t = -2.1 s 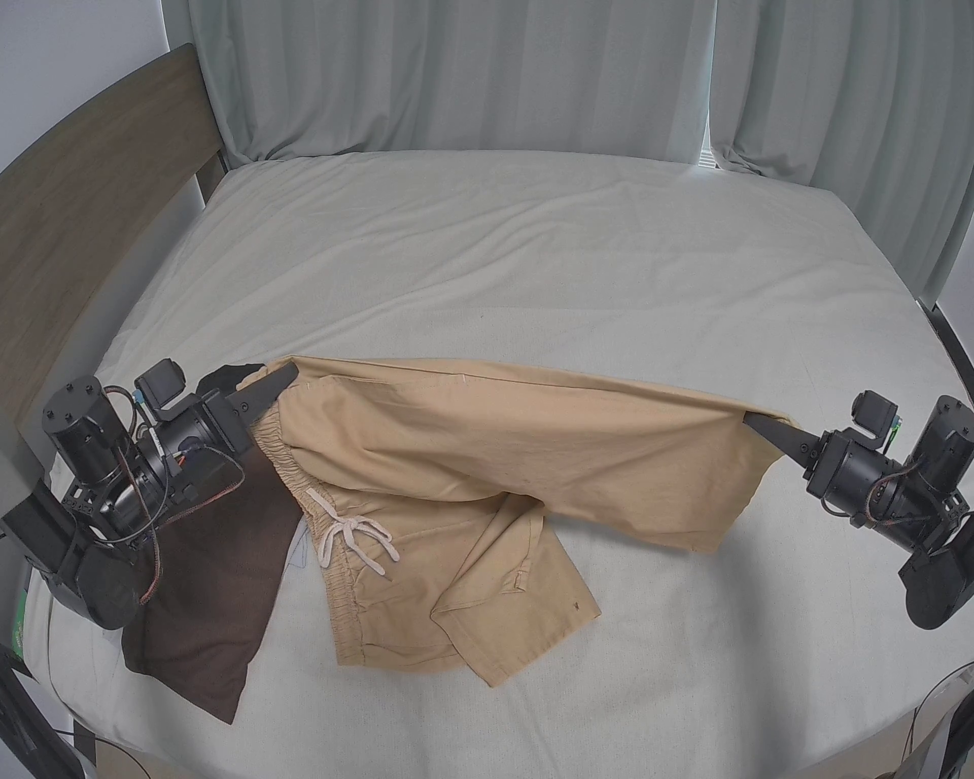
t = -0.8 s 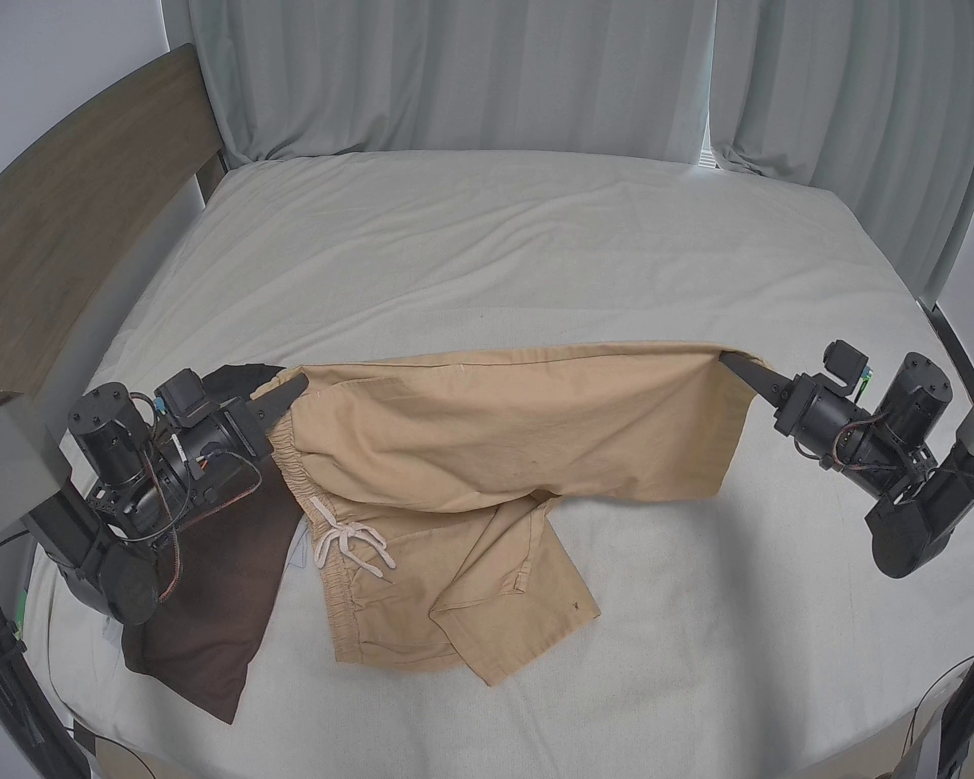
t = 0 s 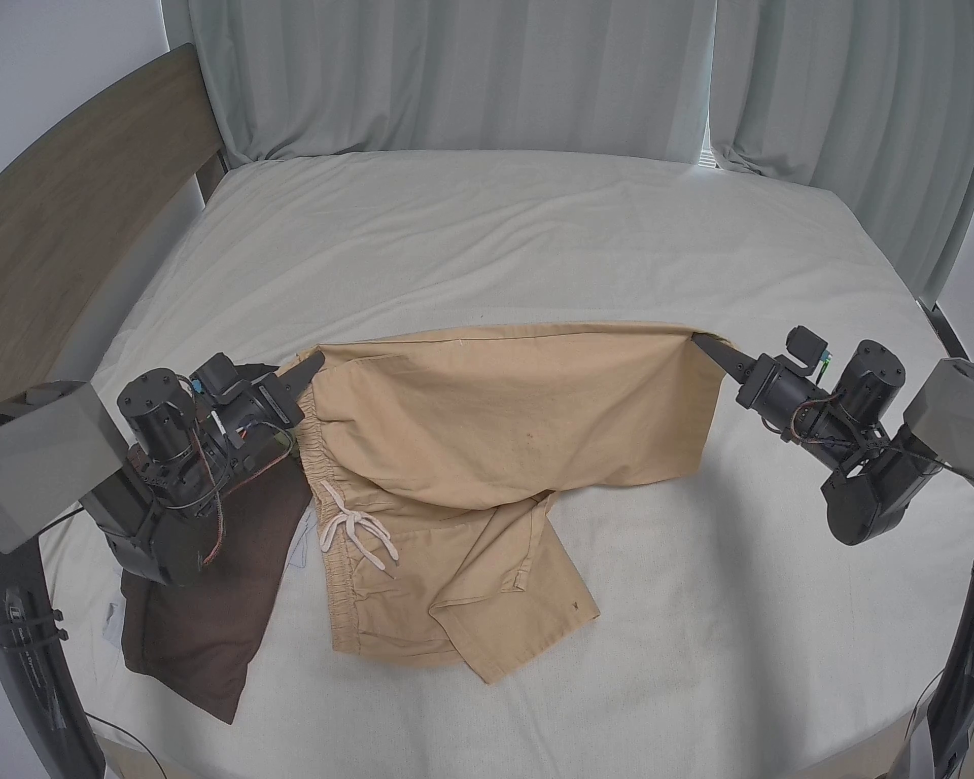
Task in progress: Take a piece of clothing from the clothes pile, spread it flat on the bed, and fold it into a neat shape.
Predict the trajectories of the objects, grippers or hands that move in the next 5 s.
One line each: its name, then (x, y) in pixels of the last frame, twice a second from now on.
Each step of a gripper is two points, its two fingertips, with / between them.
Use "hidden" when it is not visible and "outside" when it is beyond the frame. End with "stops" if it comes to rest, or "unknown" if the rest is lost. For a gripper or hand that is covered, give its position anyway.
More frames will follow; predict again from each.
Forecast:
tan drawstring shorts: (478, 470) (475, 463) (470, 463) (467, 463) (465, 464) (461, 464) (456, 472) (454, 479) stops
robot's left gripper: (317, 360)/(319, 359) (317, 347)/(319, 346) (318, 349)/(320, 348) (321, 352)/(324, 351) (321, 354)/(323, 352) (321, 353)/(323, 351) (307, 384)/(340, 356) (302, 411)/(337, 383) (259, 413)/(295, 385) (256, 452)/(295, 443) (251, 466)/(296, 481)
robot's right gripper: (697, 334)/(698, 334) (682, 327)/(683, 327) (666, 324)/(667, 325) (656, 326)/(657, 326) (651, 333)/(652, 333) (647, 327)/(648, 327) (632, 337)/(656, 341) (614, 396)/(642, 396) (567, 458)/(598, 445) (522, 488)/(559, 474) (497, 525)/(540, 509)

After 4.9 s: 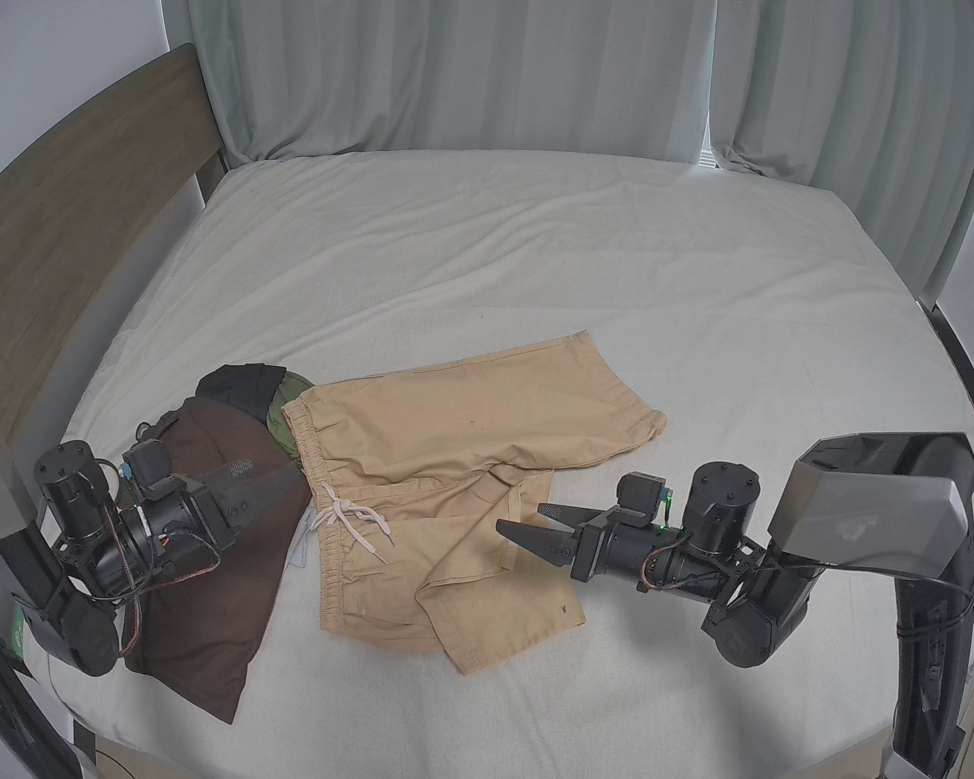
tan drawstring shorts: (453, 481) (453, 481) (453, 481) (453, 481) (454, 481) (457, 481) (465, 482) (471, 486) (476, 490) stops
robot's left gripper: (251, 464)/(293, 472) (255, 474)/(302, 495) (260, 481)/(307, 501) (261, 480)/(308, 501) (263, 481)/(310, 501) (266, 482)/(313, 503) (272, 486)/(319, 508) (276, 490)/(323, 512) (280, 495)/(328, 517) (283, 500)/(330, 522) (286, 505)/(334, 527)
robot's right gripper: (500, 520)/(541, 504) (486, 538)/(535, 529) (485, 546)/(534, 537) (473, 561)/(522, 551) (494, 561)/(496, 560) (555, 548)/(557, 548) (626, 508)/(628, 508) (655, 472)/(657, 472) (658, 445)/(660, 445) (653, 418)/(654, 418) (652, 416)/(656, 417)

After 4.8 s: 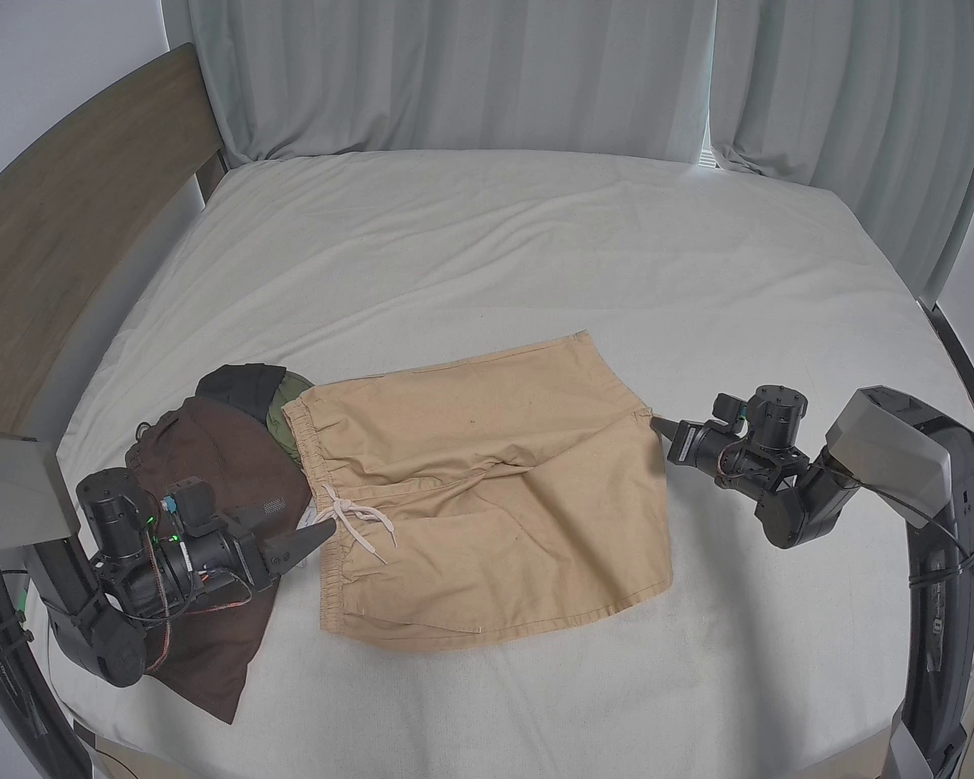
robot's left gripper: (285, 503)/(333, 526) (286, 505)/(334, 527) (287, 508)/(335, 531) (289, 515)/(336, 537) (292, 520)/(339, 542) stops
robot's right gripper: (654, 418)/(656, 419) (634, 431)/(676, 435) (653, 485)/(694, 481) (664, 547)/(696, 545) (660, 563)/(693, 563) (645, 570)/(675, 581) (626, 579)/(656, 592) (636, 564)/(664, 578) (654, 553)/(682, 566) (667, 548)/(692, 559) (679, 558)/(681, 558)

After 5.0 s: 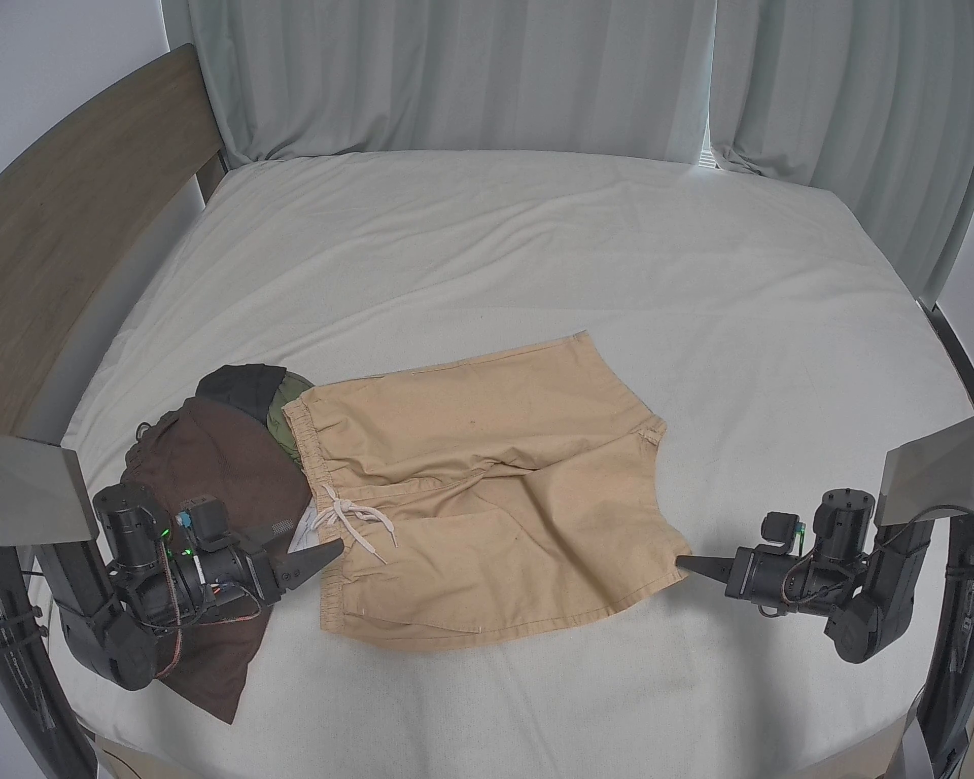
tan drawstring shorts: (485, 491) (487, 492) (489, 493) (489, 493) (489, 493) (489, 493) (492, 496) (496, 507) stops
robot's left gripper: (293, 524)/(340, 546) (296, 552)/(341, 571) (300, 586)/(343, 601) (309, 601)/(352, 614) (325, 617)/(366, 629) (343, 624)/(361, 630) (345, 622)/(348, 623) (336, 627)/(340, 629) (335, 632)/(338, 634) (321, 628)/(360, 648) (322, 634)/(360, 653)
robot's right gripper: (679, 558)/(681, 558) (699, 550)/(700, 550) (712, 548)/(713, 548) (710, 549)/(712, 549) (709, 553)/(710, 552) (710, 553)/(712, 553) (719, 567)/(721, 567) (720, 610)/(722, 608) (720, 618)/(722, 617) (702, 626)/(735, 606) (701, 627)/(734, 607)

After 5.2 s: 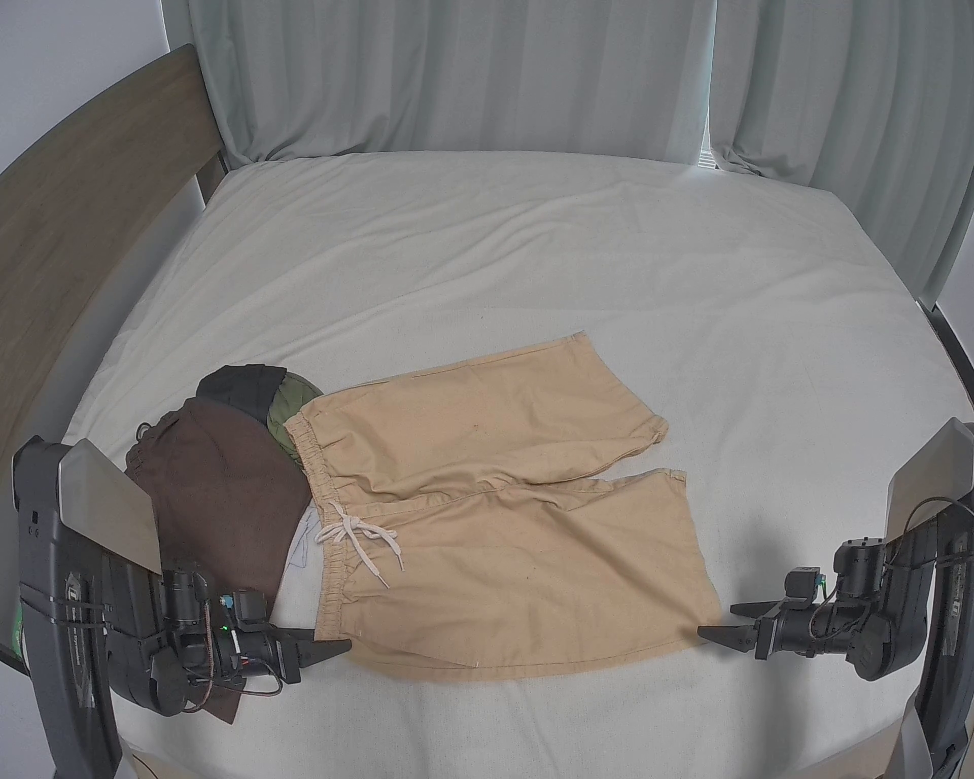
tan drawstring shorts: (498, 514) (498, 514) (498, 514) (498, 520) (498, 528) (497, 538) stops
robot's left gripper: (331, 638)/(349, 646) (339, 641)/(342, 643) (339, 642)/(342, 643) (339, 646)/(342, 648) (329, 671)/(332, 673) (327, 685)/(330, 687) (326, 689)/(329, 692) (325, 700)/(327, 703) (332, 685)/(334, 687) (335, 675)/(337, 678) (334, 661)/(336, 664)
robot's right gripper: (700, 630)/(732, 609) (696, 631)/(725, 611) (692, 634)/(717, 616) (704, 632)/(705, 631) (712, 642)/(713, 640) (716, 655)/(718, 653) (717, 657)/(718, 655) (716, 662)/(718, 660) (715, 656)/(716, 654) (713, 630)/(714, 627) (716, 615)/(717, 613)

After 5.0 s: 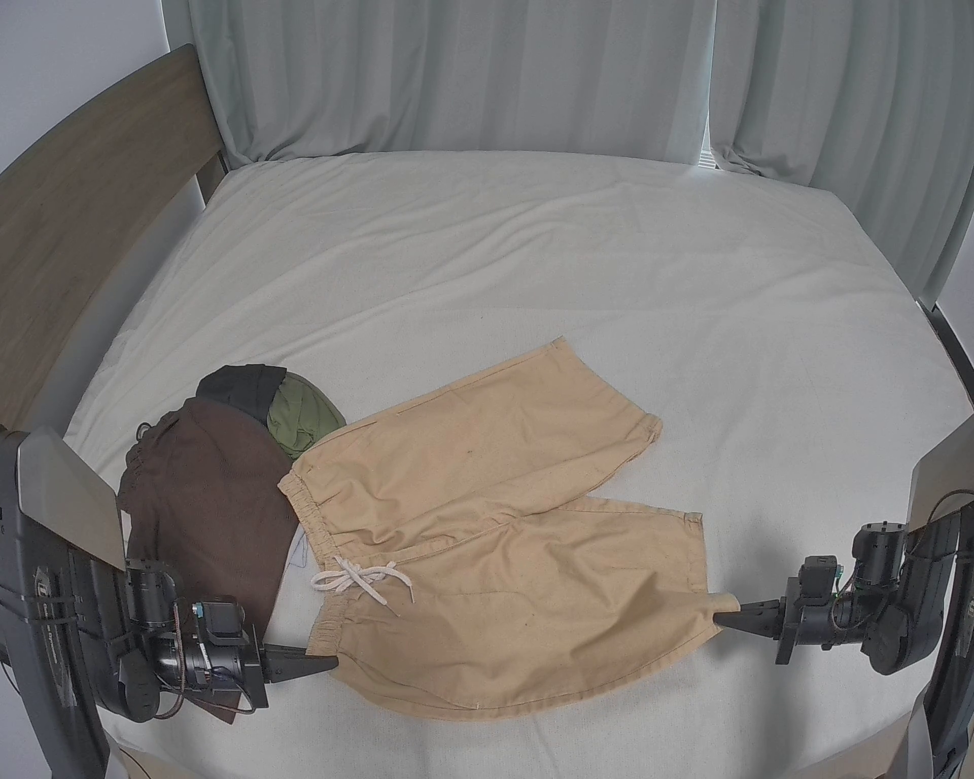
tan drawstring shorts: (492, 539) (490, 532) (489, 526) (486, 516) (484, 508) (483, 499) (485, 491) (487, 484) (487, 479) (485, 475) (485, 469)
robot's left gripper: (334, 661)/(336, 664) (329, 641)/(331, 644) (325, 628)/(326, 630) (319, 616)/(321, 619) (312, 605)/(314, 607) (311, 597)/(313, 599) (310, 593)/(312, 595) (306, 582)/(308, 584) (305, 578)/(307, 581) (301, 574)/(303, 576) (300, 572)/(302, 574)
robot's right gripper: (716, 615)/(717, 613) (719, 600)/(720, 598) (722, 579)/(723, 576) (723, 564)/(724, 562) (716, 532)/(718, 530) (721, 494)/(723, 492) (722, 468)/(723, 466) (719, 442)/(721, 441) (714, 418)/(716, 417) (705, 389)/(706, 388) (699, 368)/(700, 368)

